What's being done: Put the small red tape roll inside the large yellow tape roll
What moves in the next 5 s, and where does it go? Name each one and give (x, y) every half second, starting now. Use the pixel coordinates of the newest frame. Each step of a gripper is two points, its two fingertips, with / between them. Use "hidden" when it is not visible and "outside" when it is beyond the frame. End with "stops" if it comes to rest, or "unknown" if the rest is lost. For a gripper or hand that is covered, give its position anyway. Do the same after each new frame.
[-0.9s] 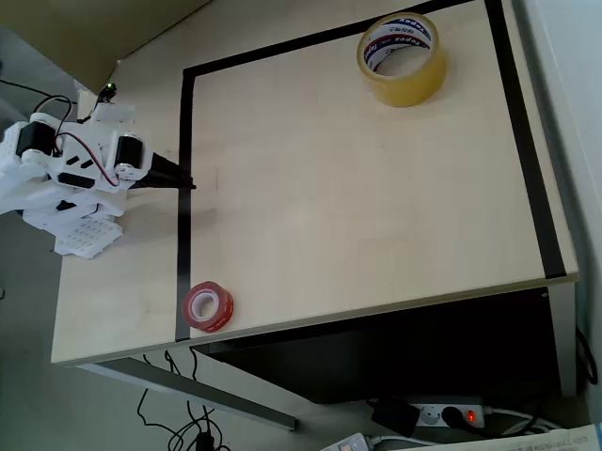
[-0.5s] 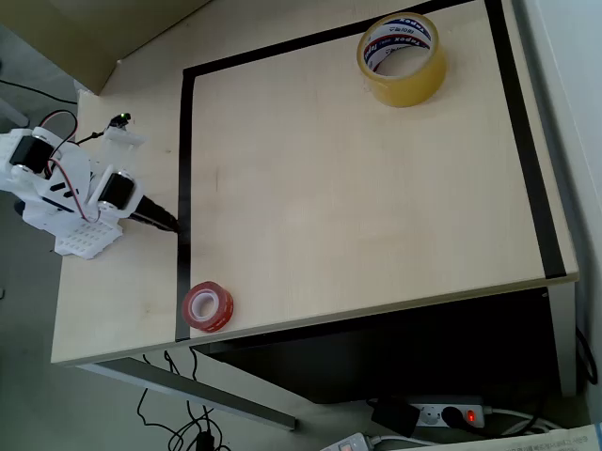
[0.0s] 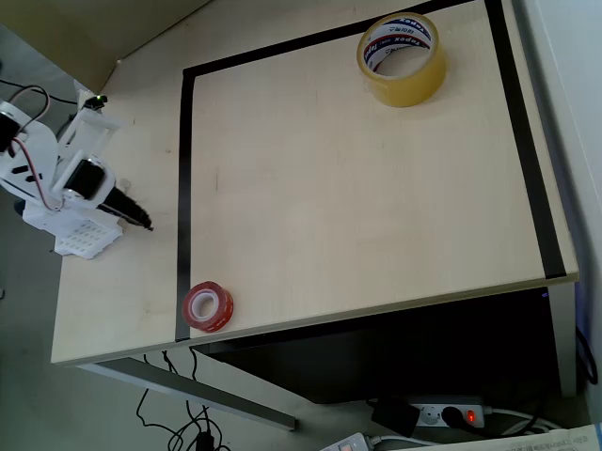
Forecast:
small red tape roll: (208, 306) (208, 306) (208, 306) (208, 306) (208, 306) (190, 312) (188, 272) (175, 149) (200, 50) (241, 8) (281, 0)
gripper: (153, 224)/(153, 224) (138, 261)/(142, 262) (137, 275)/(168, 284) (152, 293)/(181, 306) (169, 302)/(200, 313) (179, 311)/(185, 313) (182, 281)/(187, 280) (183, 170)/(184, 164) (213, 79)/(213, 70) (253, 25)/(253, 15) (302, 1)/outside

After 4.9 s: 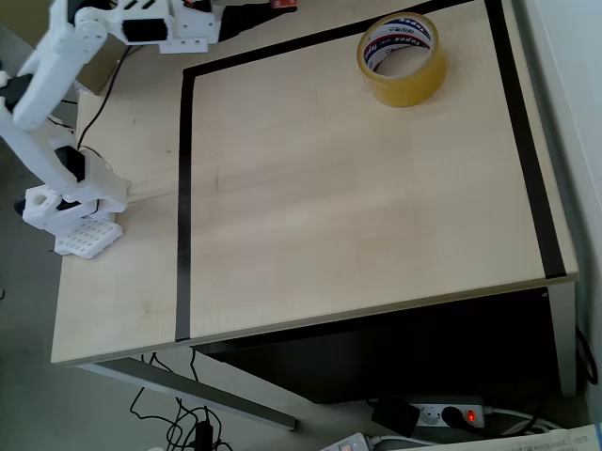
small red tape roll: (281, 0) hidden (379, 2) (384, 14) (388, 30) (389, 34) (403, 58) (406, 54) stops
gripper: (293, 3)/outside outside (375, 5)/outside (390, 35)/(392, 27) (392, 49)/(394, 41) (385, 56)/(389, 45) (384, 62)/(392, 44) (368, 73)/(370, 69) (244, 64)/(244, 64) (201, 116)/(201, 116) (206, 172)/(207, 171)

